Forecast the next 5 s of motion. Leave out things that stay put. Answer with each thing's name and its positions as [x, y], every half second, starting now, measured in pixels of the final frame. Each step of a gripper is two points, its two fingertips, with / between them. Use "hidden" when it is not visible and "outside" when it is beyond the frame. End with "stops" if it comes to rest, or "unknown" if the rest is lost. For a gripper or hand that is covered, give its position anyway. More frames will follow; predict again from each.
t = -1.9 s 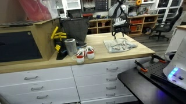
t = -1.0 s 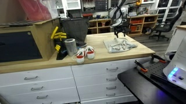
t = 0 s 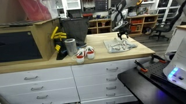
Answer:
gripper: [128, 38]/[122, 40] [127, 40]/[124, 41] [125, 39]/[125, 39] [124, 37]/[124, 37] [123, 36]/[123, 36] [121, 36]/[121, 36] [122, 35]/[122, 35] [124, 35]/[124, 35] [123, 35]/[122, 35] [122, 34]/[119, 34] [117, 34]/[112, 34]

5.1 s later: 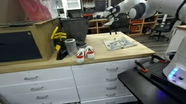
gripper: [116, 34]/[111, 35] [111, 36]/[105, 37] [110, 38]/[104, 40] [113, 40]/[106, 42] [114, 42]/[110, 44] [113, 43]/[112, 44] [111, 42]/[111, 42] [109, 39]/[109, 39] [105, 38]/[105, 38] [105, 37]/[102, 37] [108, 36]/[102, 37]

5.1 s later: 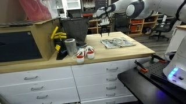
gripper: [108, 36]/[102, 37] [109, 36]/[105, 37] [108, 39]/[108, 39] [106, 41]/[106, 41] [105, 43]/[105, 43] [108, 43]/[108, 43] [112, 44]/[112, 44] [114, 49]/[114, 49] [116, 48]/[115, 48] [113, 45]/[113, 45] [110, 46]/[110, 46]

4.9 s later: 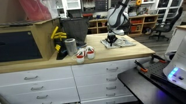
gripper: [111, 46]/[111, 46] [110, 46]/[109, 46] [110, 49]/[110, 49] [112, 52]/[112, 52] [115, 48]/[112, 49] [120, 39]/[114, 40] [120, 41]/[115, 41] [117, 40]/[117, 40] [117, 39]/[117, 39] [119, 39]/[119, 39] [120, 40]/[120, 40]

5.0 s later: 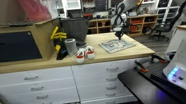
gripper: [120, 40]/[120, 40] [121, 39]/[121, 39] [122, 37]/[120, 37] [126, 34]/[121, 35] [129, 34]/[122, 35] [127, 37]/[121, 38] [126, 38]/[119, 39] [124, 37]/[119, 38] [123, 38]/[118, 39] stops

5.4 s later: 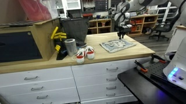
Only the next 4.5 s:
grey printed cloth: [117, 45] [117, 45] [117, 45] [116, 43] stops
gripper: [123, 39]/[120, 39] [121, 39]/[121, 39] [120, 37]/[120, 38] [117, 33]/[117, 33] [115, 32]/[115, 32] [115, 31]/[114, 31] [116, 31]/[116, 31] [115, 32]/[115, 32] [115, 33]/[115, 33] [116, 34]/[116, 34]

